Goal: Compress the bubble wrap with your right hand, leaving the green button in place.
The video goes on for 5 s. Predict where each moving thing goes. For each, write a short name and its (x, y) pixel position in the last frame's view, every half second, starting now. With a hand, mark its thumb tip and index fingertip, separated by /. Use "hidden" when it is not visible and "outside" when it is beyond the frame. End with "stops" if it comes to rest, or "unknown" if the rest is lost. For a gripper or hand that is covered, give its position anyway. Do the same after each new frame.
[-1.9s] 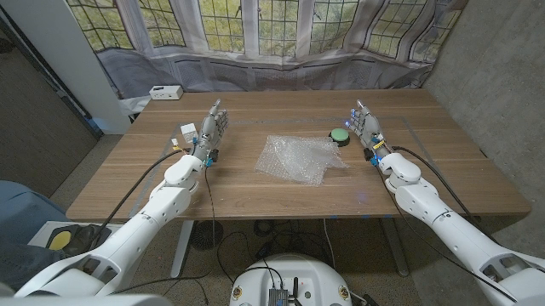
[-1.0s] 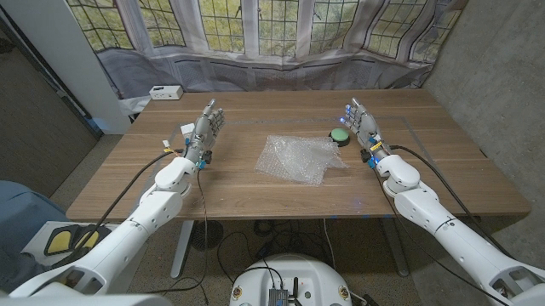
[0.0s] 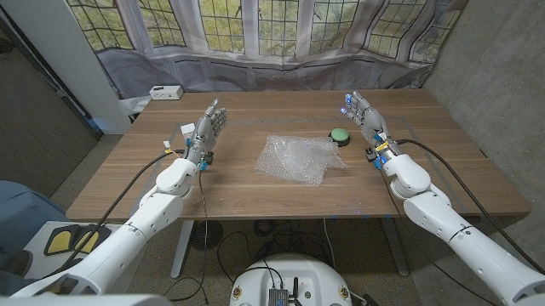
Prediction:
right robot hand: (355, 92)/(347, 97) (351, 88)/(344, 90) (349, 87)/(342, 86) (344, 85)/(338, 84) (335, 87)/(333, 82) (324, 93)/(328, 81) (315, 99)/(322, 82) (305, 105)/(315, 85) (299, 110)/(308, 87) (294, 113)/(303, 89) (290, 119)/(298, 94)

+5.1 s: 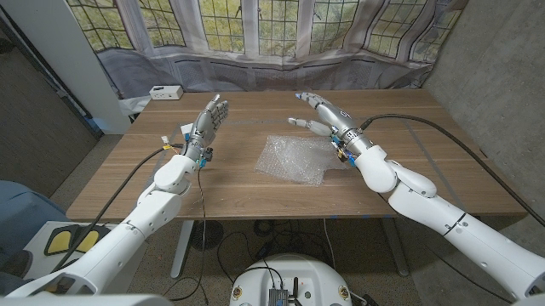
right robot hand: (289, 120)/(296, 95) (284, 128)/(292, 102) (281, 135)/(288, 108) (280, 141)/(288, 112) (279, 147)/(286, 116) (281, 153)/(287, 121) (282, 157)/(287, 126) (283, 161)/(287, 130) (283, 164)/(288, 134) (285, 167)/(290, 139) (288, 169)/(292, 144)

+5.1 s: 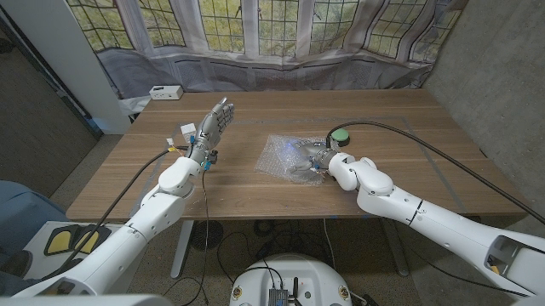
clear bubble wrap sheet: (299, 158) (299, 158) (299, 157) (299, 157) (298, 159) (298, 161) (298, 161) (298, 154) (299, 147) (300, 140) (301, 133)
right robot hand: (289, 170)/(293, 144) (290, 169)/(294, 145) (291, 168)/(295, 147) (295, 165)/(296, 148) (298, 164)/(297, 148) (301, 163)/(297, 149) (302, 163)/(299, 150) (302, 157)/(300, 144) (303, 149)/(302, 137) (304, 143)/(304, 130) (305, 136)/(306, 123)

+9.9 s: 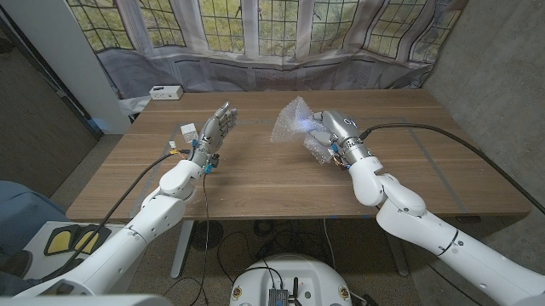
clear bubble wrap sheet: (304, 128) (303, 130) (302, 132) (302, 134) (301, 136) (300, 139) (299, 144) (299, 148) (300, 151) stops
right robot hand: (309, 132)/(311, 119) (308, 133)/(311, 121) (308, 136)/(309, 122) (306, 137)/(308, 124) (304, 138)/(306, 126) (303, 141)/(303, 128) (302, 145)/(301, 133) (302, 149)/(301, 137) (303, 152)/(301, 140) (302, 155)/(299, 140) (301, 158)/(298, 140)

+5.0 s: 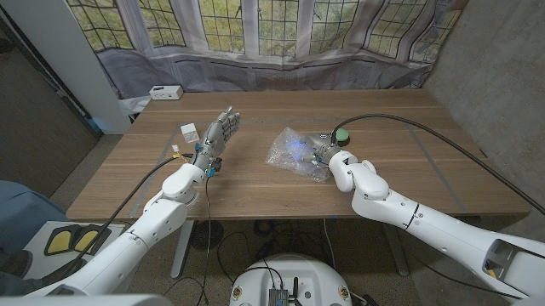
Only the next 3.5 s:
right robot hand: (301, 158)/(298, 140) (296, 160)/(296, 138) (292, 156)/(298, 133) (295, 145)/(303, 125) (299, 135)/(308, 117) (302, 124)/(313, 109) (315, 116)/(322, 106) (328, 107)/(330, 104)

